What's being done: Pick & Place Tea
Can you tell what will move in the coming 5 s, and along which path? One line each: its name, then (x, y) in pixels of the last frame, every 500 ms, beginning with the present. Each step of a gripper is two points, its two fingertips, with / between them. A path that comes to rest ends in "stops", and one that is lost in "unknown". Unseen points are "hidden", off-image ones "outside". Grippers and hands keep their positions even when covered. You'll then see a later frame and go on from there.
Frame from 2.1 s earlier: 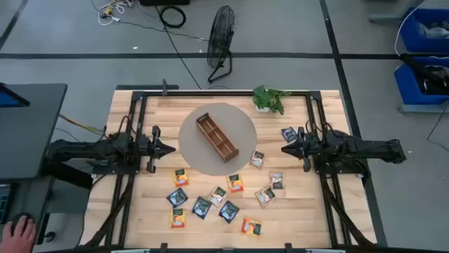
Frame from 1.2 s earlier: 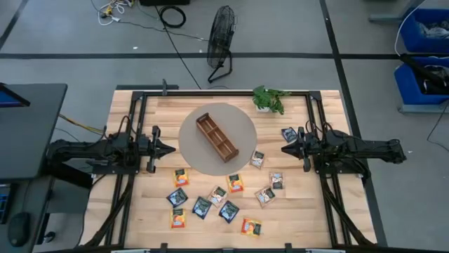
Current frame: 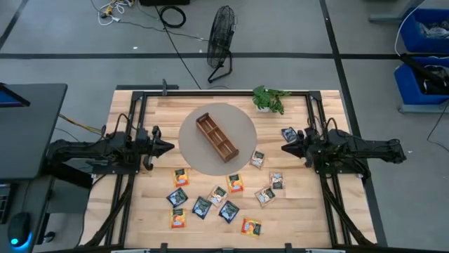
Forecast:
dark blue tea packet: (289, 134) (289, 134) (289, 134) (289, 134) (289, 134) (289, 134) hidden hidden hidden (283, 136) (273, 136)
robot's left gripper: (175, 146)/(175, 146) (171, 138)/(171, 138) stops
robot's right gripper: (281, 148)/(281, 147) (285, 126)/(285, 126) (286, 125)/(287, 124) (290, 139)/(298, 138) (289, 135)/(295, 139) (282, 140)/(288, 137) (285, 143)/(290, 137) (286, 145)/(292, 138) (285, 143)/(290, 137) (285, 141)/(285, 141) (279, 143)/(279, 143)

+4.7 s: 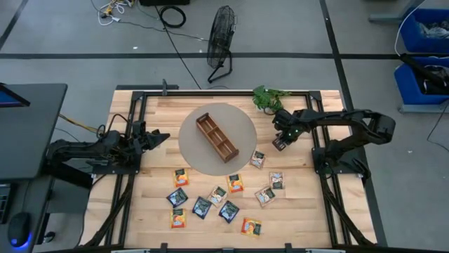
dark blue tea packet: (283, 136) (266, 136) (250, 137) (242, 142) (240, 149) (237, 157) stops
robot's left gripper: (171, 135)/(171, 135) (171, 135)/(171, 135) (171, 134)/(170, 135) (182, 129)/(181, 134) (212, 135)/(212, 141) (233, 151)/(230, 157) (231, 156)/(230, 157) (228, 159)/(228, 159) (222, 151)/(222, 151) (228, 144)/(225, 150) (236, 147)/(231, 153)
robot's right gripper: (284, 143)/(284, 143) (273, 145)/(273, 145) (252, 143)/(252, 143) (243, 146)/(243, 146) (241, 157)/(241, 157) (243, 158)/(243, 158) stops

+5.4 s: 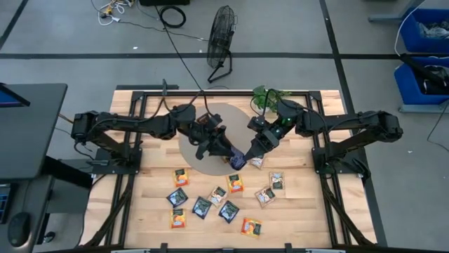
dark blue tea packet: (237, 160) (235, 145) (233, 131) (234, 128) (234, 125) (236, 123) (239, 128) (241, 131) (235, 140) (230, 144) (228, 144)
robot's left gripper: (236, 152)/(234, 155) (233, 153)/(233, 153) (227, 127)/(227, 128) (228, 120)/(228, 120) (229, 118)/(228, 118) (229, 118)/(228, 119) (215, 115)/(214, 116) (197, 110)/(197, 112) (179, 110)/(179, 112) (170, 110)/(169, 112) (169, 110)/(168, 113)
robot's right gripper: (244, 159)/(244, 159) (245, 157)/(244, 157) (246, 136)/(243, 131) (243, 132)/(242, 126) (238, 129)/(237, 124) (239, 123)/(239, 123) (244, 128)/(244, 128) (244, 132)/(244, 132) (233, 142)/(233, 142) (227, 142)/(227, 142) (226, 142)/(226, 142)

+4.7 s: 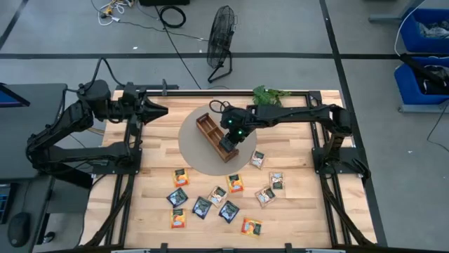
robot's right gripper: (226, 144)/(226, 144) (227, 141)/(227, 141) (229, 141)/(229, 141) (230, 146)/(230, 146) (229, 146)/(229, 146) (229, 146)/(230, 145) (230, 146)/(235, 142) (230, 146)/(235, 140) (230, 167)/(233, 159) (229, 188)/(232, 177) (231, 210)/(237, 198)

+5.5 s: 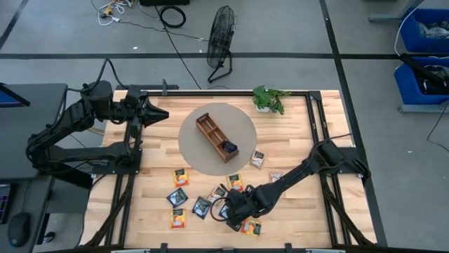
robot's left gripper: (169, 114)/(168, 117) (169, 117)/(168, 119) (169, 117)/(168, 119) (169, 117)/(168, 119) (169, 123)/(168, 125) (177, 139)/(177, 141) stops
robot's right gripper: (232, 216)/(238, 205) (232, 214)/(237, 206) (233, 209)/(234, 207) (232, 207)/(232, 207) (231, 207)/(231, 207) (228, 210)/(230, 207) (229, 216)/(235, 206) (232, 209)/(233, 208) (232, 206)/(232, 206) (233, 208)/(234, 207) (227, 217)/(232, 208)

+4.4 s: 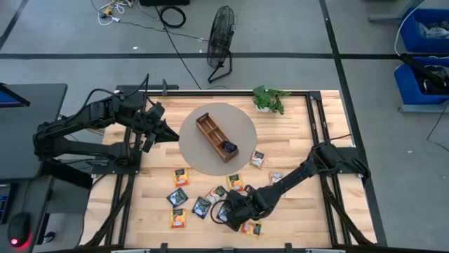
dark blue tea packet: (227, 212) (225, 214) (224, 214) (223, 214) (223, 213) (223, 210) (223, 207) (222, 204) hidden hidden hidden
robot's left gripper: (178, 138)/(178, 140) (178, 138)/(178, 140) (178, 138)/(178, 140) (178, 138)/(178, 140) (178, 138)/(178, 140) (187, 157)/(186, 160) (197, 180)/(195, 187) (207, 193)/(205, 199) (210, 196)/(209, 202) (210, 194)/(209, 200) (212, 191)/(210, 197)
robot's right gripper: (233, 209)/(233, 209) (228, 218)/(232, 210) (227, 217)/(232, 207) (231, 214)/(231, 212) (231, 208)/(231, 208) (229, 203)/(229, 203) (226, 200)/(226, 200) (224, 198)/(224, 198) stops

